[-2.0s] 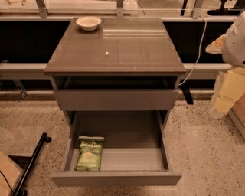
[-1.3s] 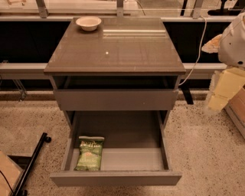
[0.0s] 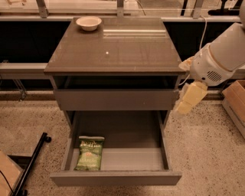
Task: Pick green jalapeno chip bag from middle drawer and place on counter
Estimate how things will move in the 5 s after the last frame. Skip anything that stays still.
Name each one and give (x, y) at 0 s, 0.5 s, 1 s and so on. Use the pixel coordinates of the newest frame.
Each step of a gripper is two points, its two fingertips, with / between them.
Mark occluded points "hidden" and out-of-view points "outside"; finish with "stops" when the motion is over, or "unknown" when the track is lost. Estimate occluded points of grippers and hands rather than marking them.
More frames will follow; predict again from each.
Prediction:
robot gripper: (176, 116)/(179, 66) (159, 125)/(166, 81) (146, 131)/(156, 92) (143, 132)/(155, 94) (136, 135)/(149, 101) (125, 138)/(136, 107) (118, 140)/(129, 110) (114, 143)/(126, 112) (106, 146)/(118, 116) (101, 149)/(113, 120) (97, 152)/(108, 122)

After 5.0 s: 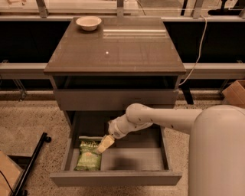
robot gripper: (97, 152)/(108, 122) (92, 154)/(103, 124) (83, 158)/(93, 128) (78, 162)/(87, 134) (77, 163)/(86, 138) (78, 159)/(85, 142) (79, 158)/(85, 145) stops

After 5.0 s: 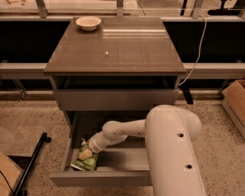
green jalapeno chip bag: (87, 155) (87, 157) (88, 158) (89, 158) (89, 158) (87, 156) (85, 154) (78, 157) (77, 159) (76, 160) (72, 159)
robot gripper: (79, 158)/(84, 145) (79, 159)/(83, 145) (78, 162)/(84, 142) (78, 161)/(84, 143) (82, 153)/(82, 150) (80, 151)/(80, 149) (77, 149)/(78, 147) (71, 153)/(72, 150) (72, 158)/(73, 155) (72, 161)/(73, 157) (68, 158)/(69, 155)

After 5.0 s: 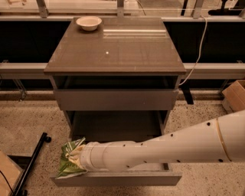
green jalapeno chip bag: (72, 159) (69, 154) (79, 143) (100, 122) (107, 114) (104, 96) (99, 69) (94, 58) (92, 51) (98, 37) (98, 36)
robot gripper: (68, 158)/(69, 155) (66, 148)/(66, 145) (77, 137)/(77, 134) (99, 113)/(99, 110) (105, 105)/(106, 101) (101, 86)/(102, 83) (95, 58)/(96, 54) (90, 46)/(90, 42) (88, 38)/(88, 35) (93, 24)/(93, 20) (93, 23)/(93, 20)

